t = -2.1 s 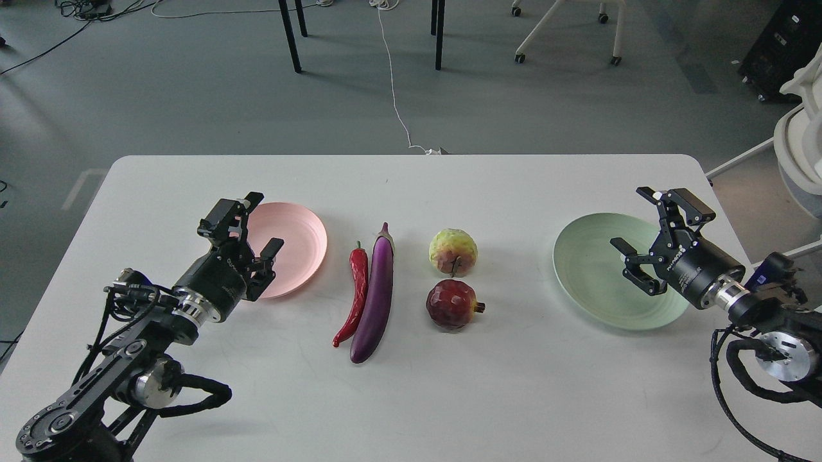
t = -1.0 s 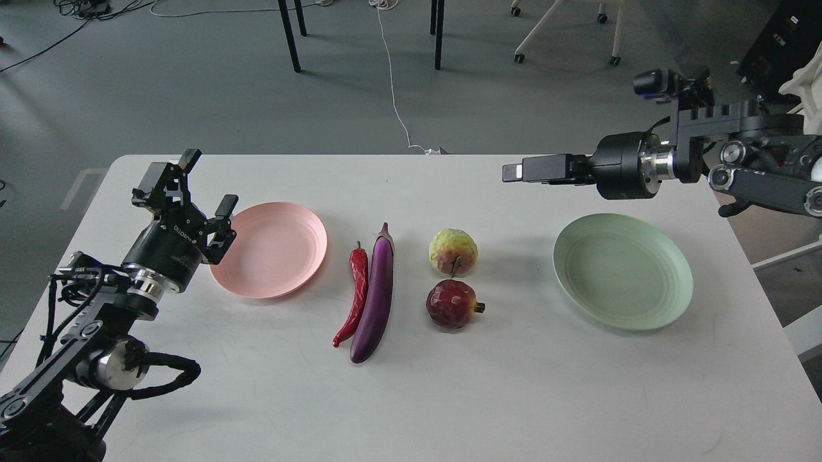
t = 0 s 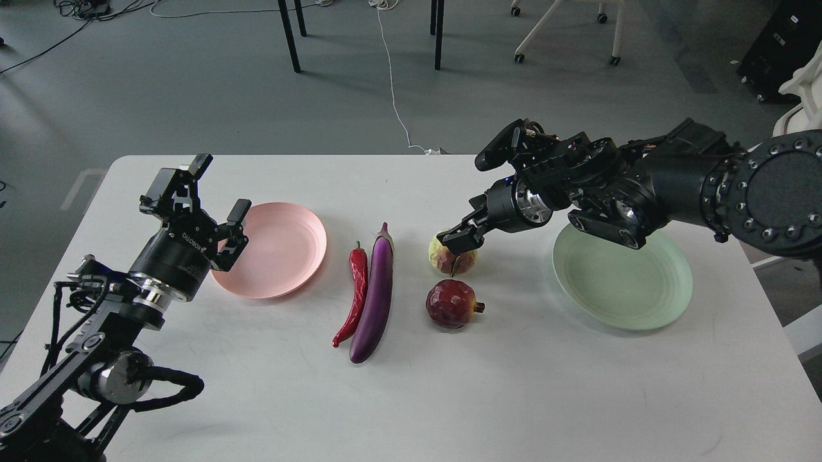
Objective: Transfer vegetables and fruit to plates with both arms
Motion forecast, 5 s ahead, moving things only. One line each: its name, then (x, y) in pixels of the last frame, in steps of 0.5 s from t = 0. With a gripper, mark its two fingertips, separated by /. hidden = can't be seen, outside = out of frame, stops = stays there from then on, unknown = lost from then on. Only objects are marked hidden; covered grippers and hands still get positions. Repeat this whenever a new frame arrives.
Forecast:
yellow-green peach: (452, 253) (452, 253) (451, 250) (468, 211) (616, 201) (630, 232) (634, 235) (635, 235) hidden hidden hidden
robot's right gripper: (444, 242)/(474, 210) (447, 251)/(474, 226) (450, 256)/(465, 242) (448, 219)/(462, 203) (618, 210)/(634, 192) (628, 245)/(653, 216) (591, 225)/(622, 192) (474, 269)/(503, 235) (441, 294)/(466, 256) (455, 287)/(482, 252) (443, 297)/(471, 263)

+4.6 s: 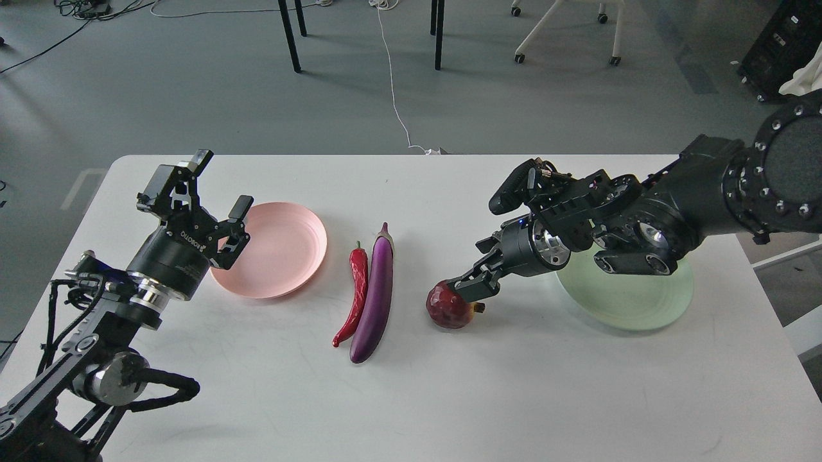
dark red pomegranate: (452, 304) (452, 304) (452, 304) (450, 304) (452, 296) (499, 272) (608, 271) (627, 278) stops
robot's left gripper: (212, 154)/(252, 197) (209, 153)/(251, 196) (208, 154)/(249, 196) (206, 157)/(247, 199) (205, 156)/(247, 199) (207, 156)/(249, 199) (210, 156)/(252, 198) (206, 156)/(246, 199) (231, 156)/(262, 200) (370, 203)/(347, 217) (401, 268)/(360, 252)
robot's right gripper: (452, 288)/(479, 253) (442, 297)/(470, 264) (438, 300)/(468, 269) (440, 309)/(462, 286) (436, 287)/(449, 271) (529, 262)/(539, 242) (611, 283)/(631, 253) (597, 254)/(628, 222) (583, 147)/(595, 184) (686, 119)/(654, 171) (697, 122)/(664, 173)

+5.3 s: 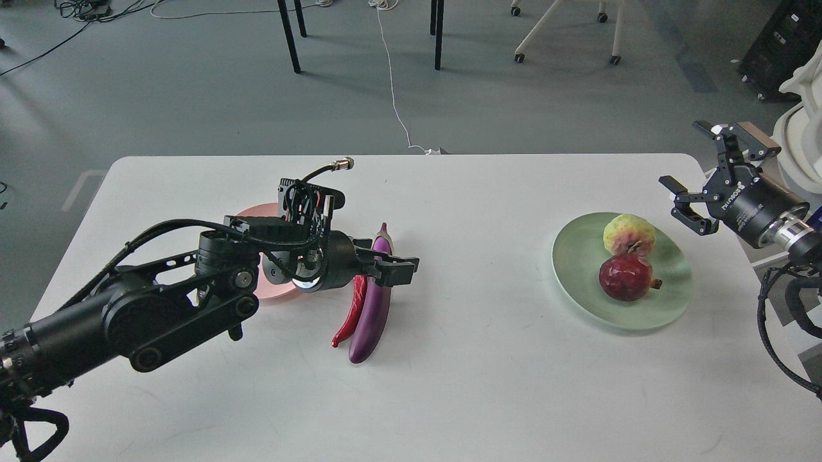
purple eggplant: (376, 296) (376, 296) (376, 296) (379, 296) (386, 278) (380, 205) (270, 237) (231, 253) (251, 259) stops
robot's left gripper: (414, 269)/(371, 253) (412, 290)/(369, 272) (405, 299)/(366, 283) (391, 298)/(380, 293) (408, 285)/(403, 283) (361, 187)/(355, 187) (255, 244)/(246, 241) (251, 259)/(215, 250) (276, 221)/(233, 207) (379, 276)/(344, 243) (390, 296)/(359, 261)

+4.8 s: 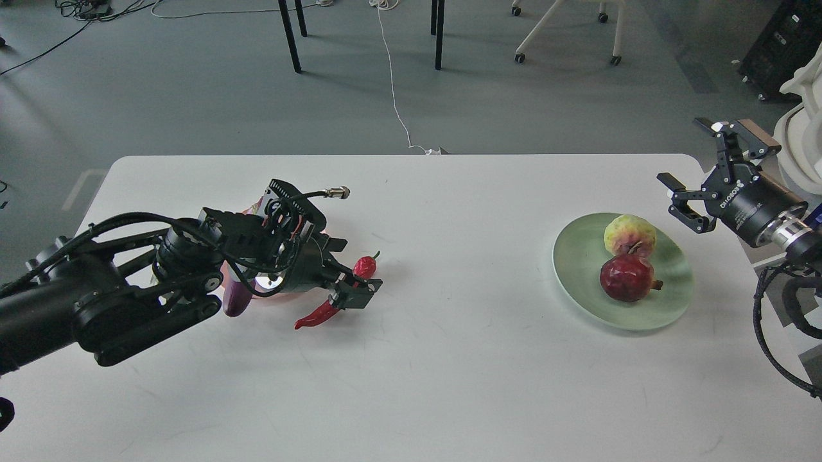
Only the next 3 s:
red chili pepper: (342, 294) (342, 294) (343, 293) (352, 290) (326, 265) (297, 254) (290, 259)
robot's left gripper: (374, 288)/(341, 254) (375, 300)/(346, 264) (370, 298)/(355, 280) (367, 284)/(364, 282) (356, 238)/(351, 238) (314, 233)/(269, 235) (341, 178)/(301, 196)
robot's right gripper: (697, 122)/(662, 172) (699, 128)/(664, 178) (699, 128)/(664, 178) (701, 126)/(666, 176) (702, 124)/(667, 174) (703, 124)/(668, 174) (705, 105)/(668, 157)

